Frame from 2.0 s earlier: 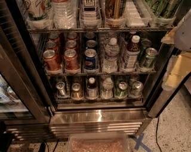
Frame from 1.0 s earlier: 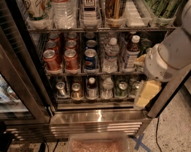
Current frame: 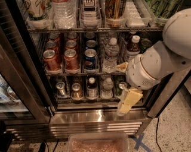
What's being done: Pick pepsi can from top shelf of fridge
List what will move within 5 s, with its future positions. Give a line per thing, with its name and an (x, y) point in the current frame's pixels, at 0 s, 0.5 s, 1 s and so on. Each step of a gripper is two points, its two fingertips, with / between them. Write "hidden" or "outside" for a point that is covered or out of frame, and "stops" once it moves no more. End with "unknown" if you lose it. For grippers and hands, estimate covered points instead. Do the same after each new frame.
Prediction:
robot gripper: (120, 114)/(116, 68) (107, 117)/(107, 74) (94, 115)/(97, 74) (84, 110)/(92, 72) (78, 104)/(92, 69) (79, 104)/(93, 69) (77, 105)/(93, 70) (70, 105)/(90, 72) (64, 100)/(90, 71) (60, 95)/(90, 71) (56, 93)/(91, 72)

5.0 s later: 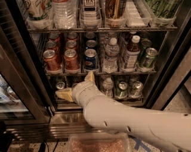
robot gripper: (56, 93)/(91, 72) (56, 87)/(93, 69) (56, 85)/(93, 68) (56, 84)/(91, 68) (57, 80)/(86, 67) (57, 77)/(83, 66) (58, 74)/(84, 64) (59, 70)/(82, 62) (60, 67)/(79, 61) (61, 64)/(79, 58) (62, 62)/(79, 57)

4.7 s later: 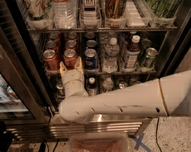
red Coca-Cola can: (71, 60) (70, 60) (70, 59) (70, 59) (70, 58) (71, 56) (72, 54) (74, 54) (75, 58) (78, 58) (82, 58)
red Coca-Cola can: (72, 50) (72, 50) (72, 50) (72, 50) (72, 50) (72, 50) (72, 51) (72, 54) (71, 60) stops
red Coca-Cola can: (73, 42) (73, 42) (73, 42) (73, 42) (73, 42) (73, 42) (73, 42) (72, 45) (72, 50) stops
robot gripper: (61, 62)/(79, 57) (62, 62)/(79, 57) (62, 61)/(78, 56) (62, 60)/(78, 56) (62, 59)/(79, 55) (63, 57)/(80, 53) (64, 55)/(81, 51) (65, 56)/(83, 52) (65, 60)/(84, 55) (69, 59)/(87, 54) (72, 59)/(90, 53)

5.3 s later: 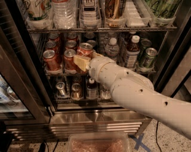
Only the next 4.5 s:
red Coca-Cola can: (84, 58) (86, 65) (88, 72) (88, 75) (83, 68) (81, 58) (87, 40) (89, 42) (91, 46) (92, 49)
robot gripper: (75, 58)/(93, 53) (77, 65)/(95, 60) (79, 72)/(98, 67) (78, 74)/(98, 70) (73, 68)/(93, 63) (72, 57)/(90, 53) (79, 36)/(94, 36) (80, 38)/(96, 38) (82, 42)/(98, 41) (84, 45)/(100, 43)

